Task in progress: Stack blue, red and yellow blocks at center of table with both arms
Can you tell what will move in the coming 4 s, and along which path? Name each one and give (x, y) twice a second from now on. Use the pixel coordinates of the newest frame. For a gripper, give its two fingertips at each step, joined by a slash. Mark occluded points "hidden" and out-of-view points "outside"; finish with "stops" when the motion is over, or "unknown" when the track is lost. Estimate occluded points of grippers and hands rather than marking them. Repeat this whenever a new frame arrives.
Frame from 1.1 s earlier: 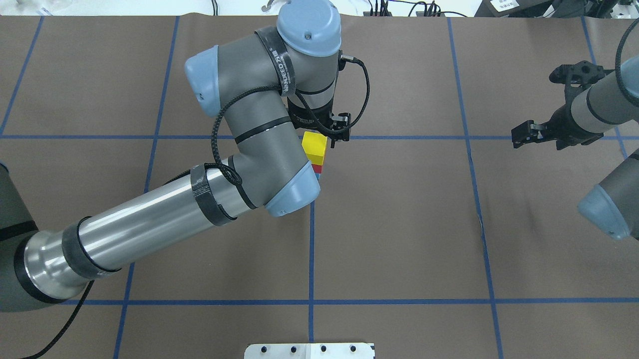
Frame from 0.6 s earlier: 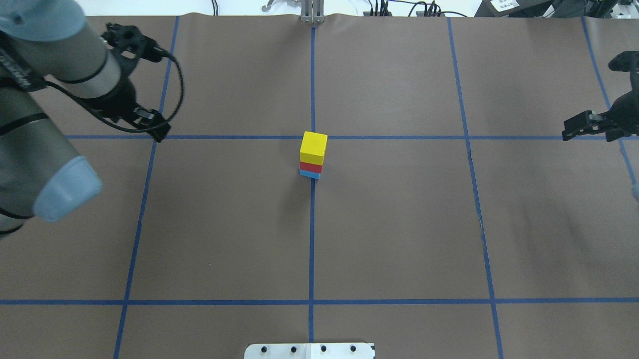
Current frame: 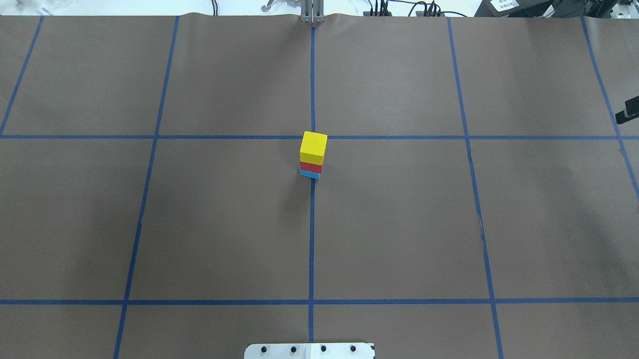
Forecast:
robot's right gripper: (619, 119)/outside (613, 111)/outside (617, 115)/outside (633, 114)/outside (638, 117)/outside outside outside stops

